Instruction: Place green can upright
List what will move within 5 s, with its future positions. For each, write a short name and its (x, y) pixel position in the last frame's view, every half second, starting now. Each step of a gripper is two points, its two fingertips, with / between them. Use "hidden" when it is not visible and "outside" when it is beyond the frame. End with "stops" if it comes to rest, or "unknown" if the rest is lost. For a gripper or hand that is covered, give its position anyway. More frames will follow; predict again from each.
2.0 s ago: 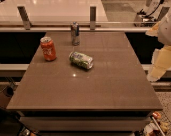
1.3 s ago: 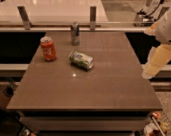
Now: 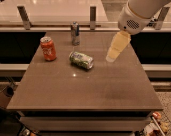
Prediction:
robot gripper: (109, 60)/(121, 25) (99, 59)/(110, 25) (96, 58)/(107, 25) (91, 57)/(103, 26) (84, 58)/(98, 30) (78, 59)/(94, 34) (76, 62)/(92, 39) (74, 65)/(90, 42) (73, 67)/(89, 45) (75, 67)/(90, 49) (80, 65)/(88, 54)

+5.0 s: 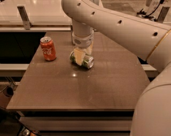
green can: (82, 60) (83, 58) (82, 58) (83, 58) (86, 55) (90, 50) (91, 43) (88, 40) (87, 39) (85, 40) (83, 40)
robot gripper: (80, 65)/(88, 54) (80, 63)/(87, 54) (80, 63)/(86, 54) (80, 63)/(87, 53) (83, 60)/(90, 50) (87, 55)/(92, 46) (88, 49)/(93, 40) (86, 46)/(90, 36) (84, 45)/(89, 36) (82, 46)/(87, 36) (81, 46)/(86, 36)

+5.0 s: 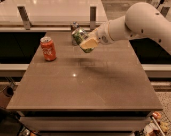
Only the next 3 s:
green can: (83, 40) (84, 44) (85, 48) (88, 49) (90, 51) (91, 50) (91, 48)
robot gripper: (81, 46)/(86, 36) (82, 50)/(87, 40) (83, 53)/(88, 44) (85, 55)/(90, 45) (87, 56)/(93, 47) (88, 55)/(94, 46) (88, 54)/(94, 45)

